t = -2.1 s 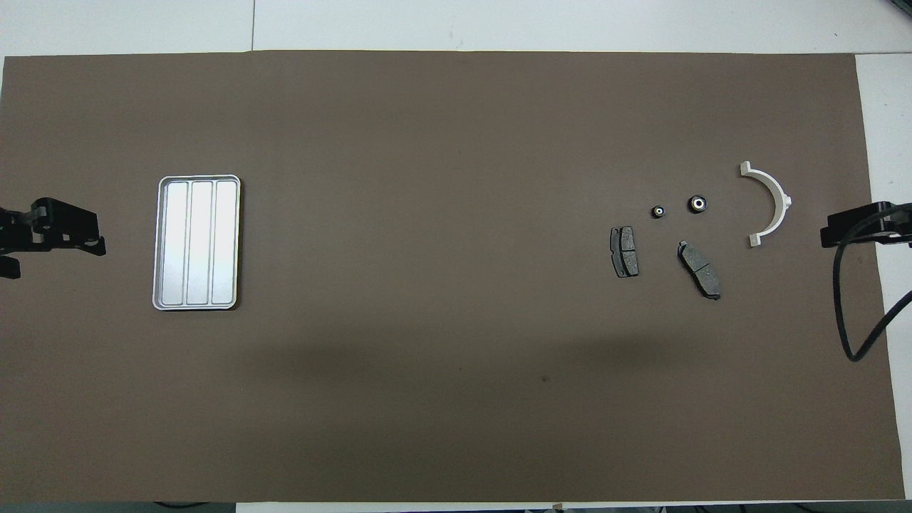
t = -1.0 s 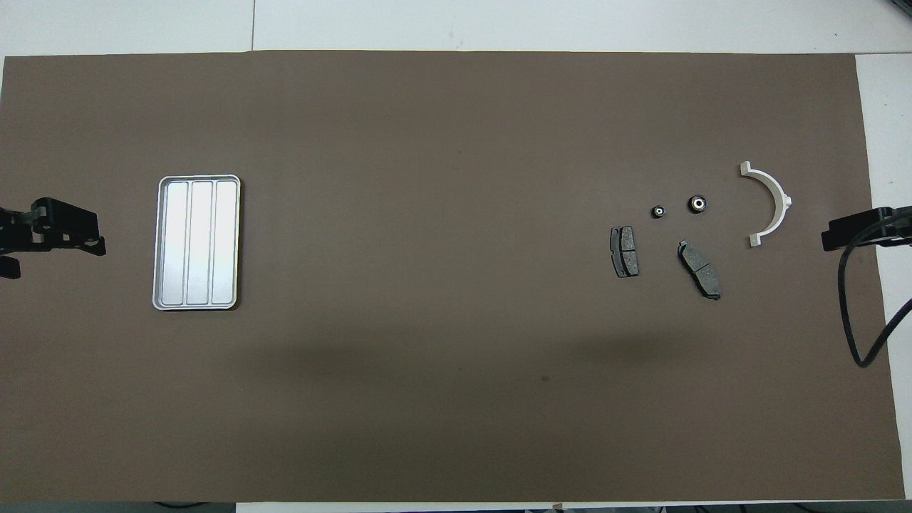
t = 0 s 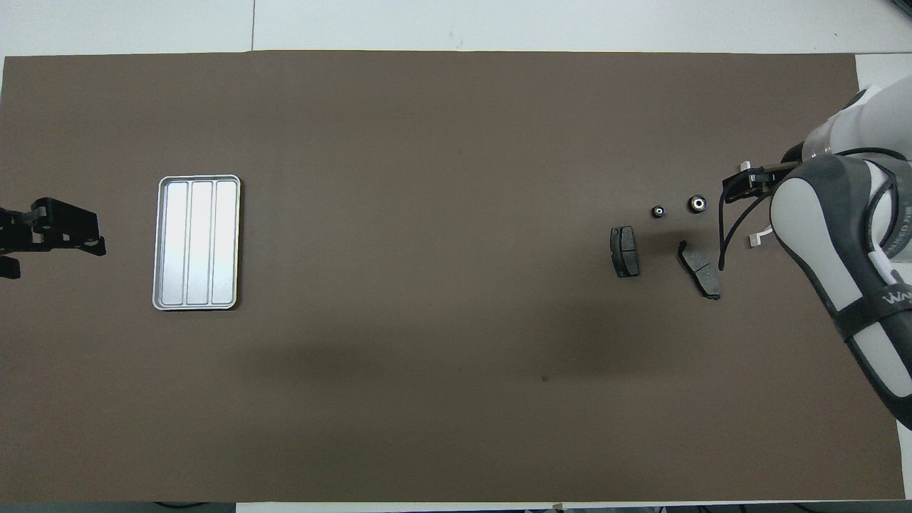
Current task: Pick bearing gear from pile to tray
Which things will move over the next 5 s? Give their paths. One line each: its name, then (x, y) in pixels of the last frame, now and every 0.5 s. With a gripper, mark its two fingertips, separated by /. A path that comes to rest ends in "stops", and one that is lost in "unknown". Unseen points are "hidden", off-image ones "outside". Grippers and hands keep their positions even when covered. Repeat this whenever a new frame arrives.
robot's right gripper: (786, 192)/(728, 196) (760, 184)/(708, 188) (746, 184)/(695, 188) (738, 190)/(689, 194) (731, 201)/(686, 205) (728, 204)/(684, 208) (723, 204)/(682, 208) (717, 187)/(698, 189) (667, 156)/(645, 156) (523, 217)/(501, 217) (487, 245)/(468, 245)

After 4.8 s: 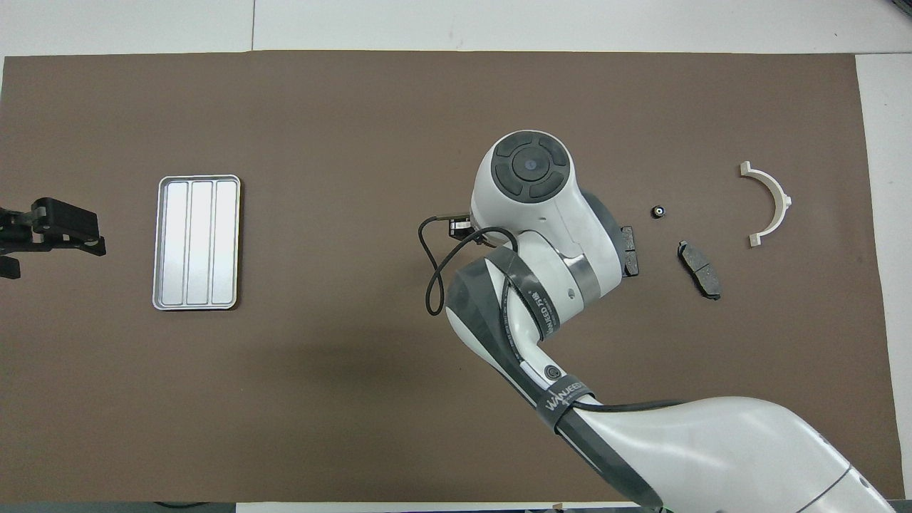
robot's left gripper: (94, 246)/(14, 268) (94, 246)/(14, 268) (94, 246)/(14, 268) (94, 246)/(14, 268) (96, 248)/(15, 270) (166, 245)/(93, 267) (279, 241)/(222, 273) (393, 231)/(352, 266) (474, 238)/(435, 270) (474, 236)/(441, 266) (474, 240)/(449, 264)
robot's right gripper: (501, 237)/(481, 237) (473, 252)/(455, 252) (474, 256)/(456, 256) (498, 247)/(456, 244) (604, 180)/(556, 180) (686, 172)/(640, 177) (681, 181)/(637, 186) (685, 194)/(642, 199) (680, 203)/(641, 209) (677, 208)/(639, 214) (664, 211)/(651, 213)

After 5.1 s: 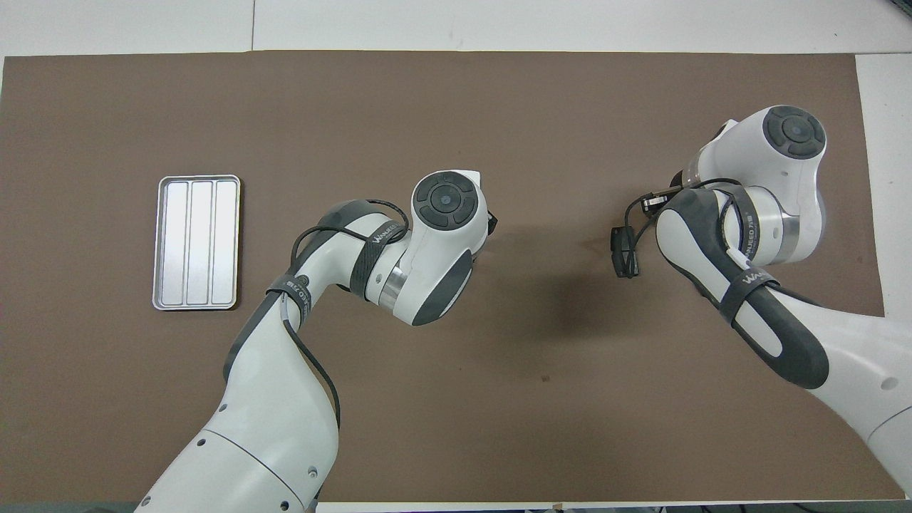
larger black bearing gear: hidden hidden hidden (322, 246) (183, 259) (193, 266) (201, 269) (201, 269) (201, 269) hidden (201, 269)
robot's left gripper: (474, 240)/(449, 264) (469, 251)/(456, 263) (442, 239)/(429, 252) (317, 241)/(300, 252) (186, 251)/(167, 258) (202, 261)/(183, 266) (207, 265)/(189, 269) (213, 262)/(180, 270) (235, 238)/(186, 254) (346, 236)/(297, 262) (450, 257)/(405, 282)
robot's right gripper: (663, 211)/(651, 213) (667, 197)/(655, 199) (680, 183)/(668, 185) (672, 181)/(659, 183) (553, 217)/(540, 217) (461, 278)/(449, 276) (449, 288)/(437, 286) (463, 286)/(427, 280) (496, 232)/(442, 225) (634, 153)/(576, 161) (776, 154)/(707, 164)

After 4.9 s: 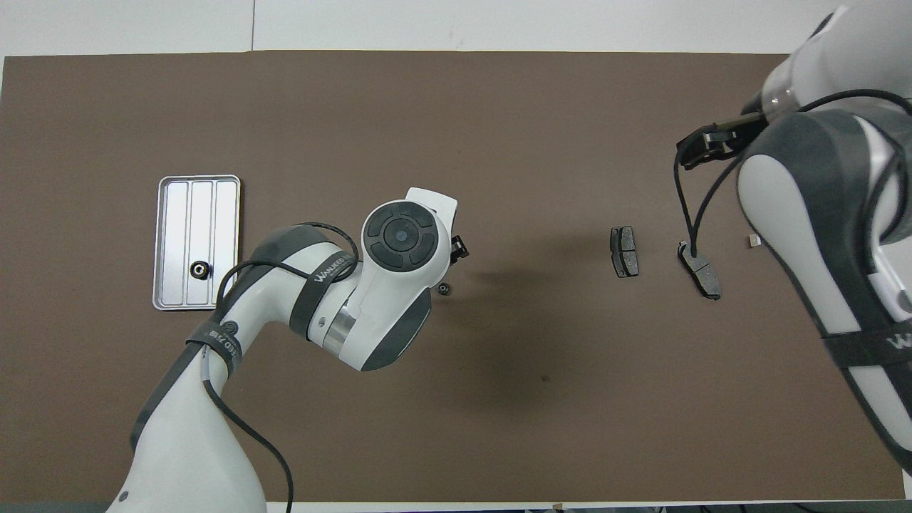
smaller black bearing gear: (443, 289) hidden hidden hidden hidden hidden hidden hidden (205, 228) (193, 218) (190, 217)
robot's left gripper: (441, 258)/(394, 283) (459, 262)/(416, 286) (463, 277)/(420, 301) (460, 277)/(421, 298) (458, 277)/(421, 297) (449, 281)/(430, 292) (435, 286)/(425, 292) (347, 244)/(336, 251) (223, 224)/(211, 229) (200, 213)/(188, 218) (194, 211)/(182, 216)
robot's right gripper: (747, 150)/(680, 161) (808, 199)/(737, 209) (814, 224)/(737, 233) (867, 203)/(785, 212) (880, 201)/(797, 209) (867, 220)/(787, 227) (864, 228)/(785, 234) stops

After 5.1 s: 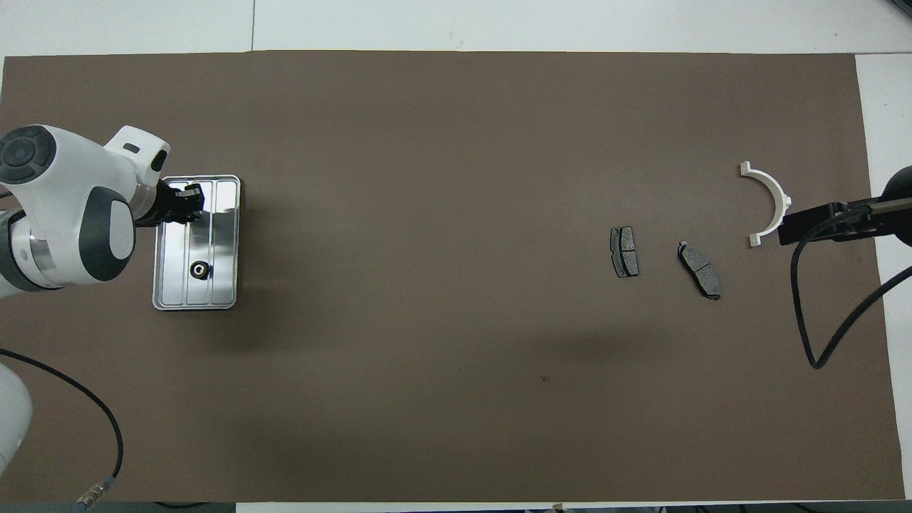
robot's left gripper: (194, 212)/(182, 216) (197, 215)/(184, 219) (207, 210)/(159, 227) (146, 210)/(88, 233) (97, 255)/(28, 278) (97, 251)/(29, 263) (121, 235)/(55, 245) (125, 235)/(58, 243) (122, 232)/(54, 240) (112, 231)/(42, 239) (110, 232)/(39, 240)

